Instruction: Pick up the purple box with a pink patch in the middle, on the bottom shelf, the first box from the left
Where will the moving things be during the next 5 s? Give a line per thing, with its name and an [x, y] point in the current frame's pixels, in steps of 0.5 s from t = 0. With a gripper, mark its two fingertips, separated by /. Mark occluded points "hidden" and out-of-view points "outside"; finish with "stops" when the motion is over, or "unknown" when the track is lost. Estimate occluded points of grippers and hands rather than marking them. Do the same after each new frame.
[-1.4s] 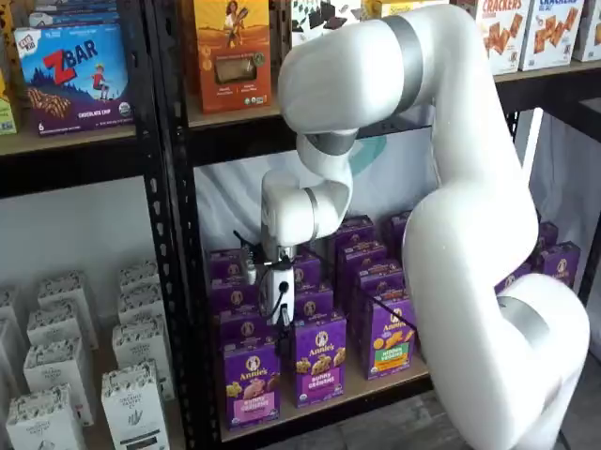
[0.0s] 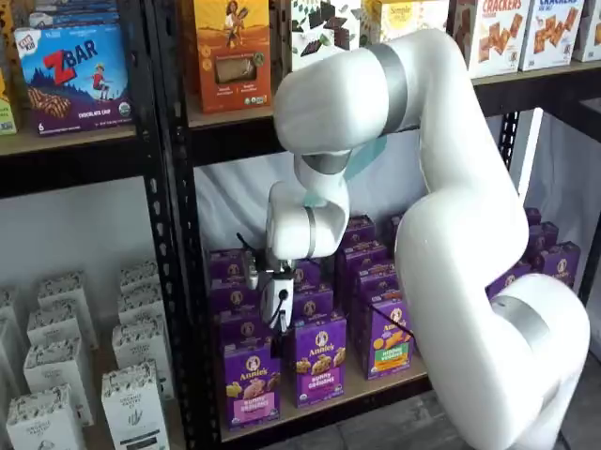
purple Annie's box with pink patch: [252, 385] [252, 385] [252, 385] [252, 385] [252, 385] [252, 385] [252, 385] [253, 387] [254, 390] [258, 393] [266, 392]
robot gripper: [277, 357]/[272, 337] [275, 364]/[271, 343] [274, 370]/[269, 349] [272, 377]/[268, 355] [270, 377]/[266, 357] [269, 377]/[265, 359] [267, 377]/[263, 361] [267, 377]/[264, 364] [267, 377]/[264, 366] [271, 377]/[269, 366] [279, 375]/[276, 364]

